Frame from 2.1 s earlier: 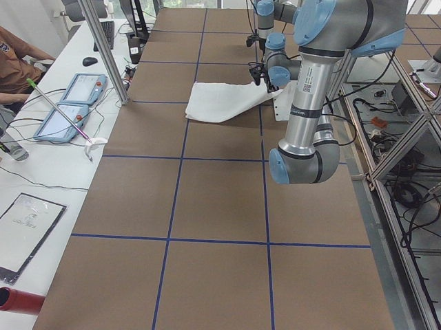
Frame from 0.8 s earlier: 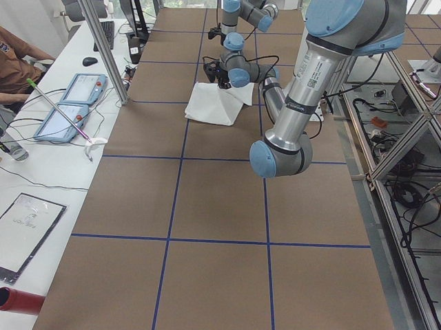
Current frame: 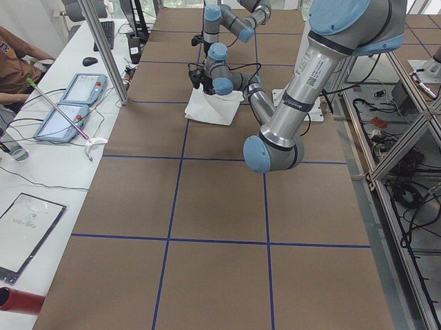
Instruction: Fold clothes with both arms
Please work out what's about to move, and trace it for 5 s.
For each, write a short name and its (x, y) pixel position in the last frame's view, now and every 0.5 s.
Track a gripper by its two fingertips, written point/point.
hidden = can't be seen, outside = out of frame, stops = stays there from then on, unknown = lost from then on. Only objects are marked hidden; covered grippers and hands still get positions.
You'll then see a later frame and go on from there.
white cloth: (213, 104) (207, 105) (204, 106) stops
robot's left gripper: (204, 94)/(203, 93) (195, 96)/(195, 95) (190, 94)/(189, 92) (190, 100)/(183, 86) (193, 108)/(187, 93) (201, 117)/(198, 102) (202, 120)/(199, 104) (202, 121)/(198, 105) stops
robot's right gripper: (209, 75)/(209, 75) (204, 76)/(204, 75) (200, 77)/(202, 76) (195, 76)/(203, 70) (213, 85)/(217, 78) (229, 98)/(226, 89) (231, 101)/(225, 92) (232, 103)/(226, 95) (233, 104)/(228, 97) (232, 104)/(229, 99) (230, 102)/(230, 102)

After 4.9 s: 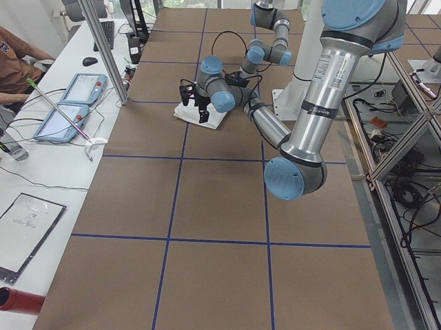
robot's left gripper: (201, 123)/(196, 107) (198, 124)/(194, 109) (197, 125)/(193, 110) (197, 124)/(193, 109) (197, 124)/(193, 109) (196, 122)/(192, 106) (195, 116)/(191, 101) (194, 114)/(191, 98) (194, 113)/(190, 98) (186, 121)/(186, 105) (173, 159)/(180, 143)
robot's right gripper: (230, 102)/(230, 102) (231, 104)/(228, 100) (233, 107)/(228, 100) (231, 106)/(228, 103) (227, 103)/(227, 103) (214, 92)/(214, 92) (200, 78)/(200, 78) (195, 74)/(195, 74) (194, 74)/(189, 66) (190, 50)/(184, 41) (194, 27)/(189, 19)

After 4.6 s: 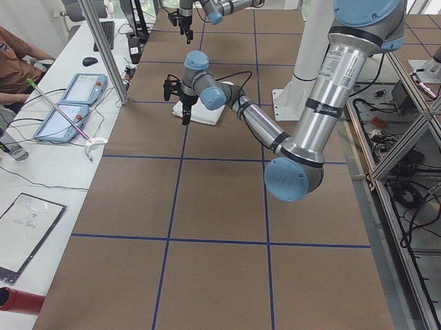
robot's left gripper: (183, 127)/(184, 111) (174, 172)/(181, 156) (182, 228)/(195, 208) (184, 242)/(197, 221) (187, 240)/(197, 217) (191, 239)/(200, 216) (193, 241)/(201, 218) (195, 242)/(200, 218) stops
robot's right gripper: (189, 42)/(184, 34) (195, 24)/(192, 16) (203, 18)/(202, 11) (211, 19)/(210, 13) (211, 15)/(211, 10) (215, 7)/(217, 2) stops

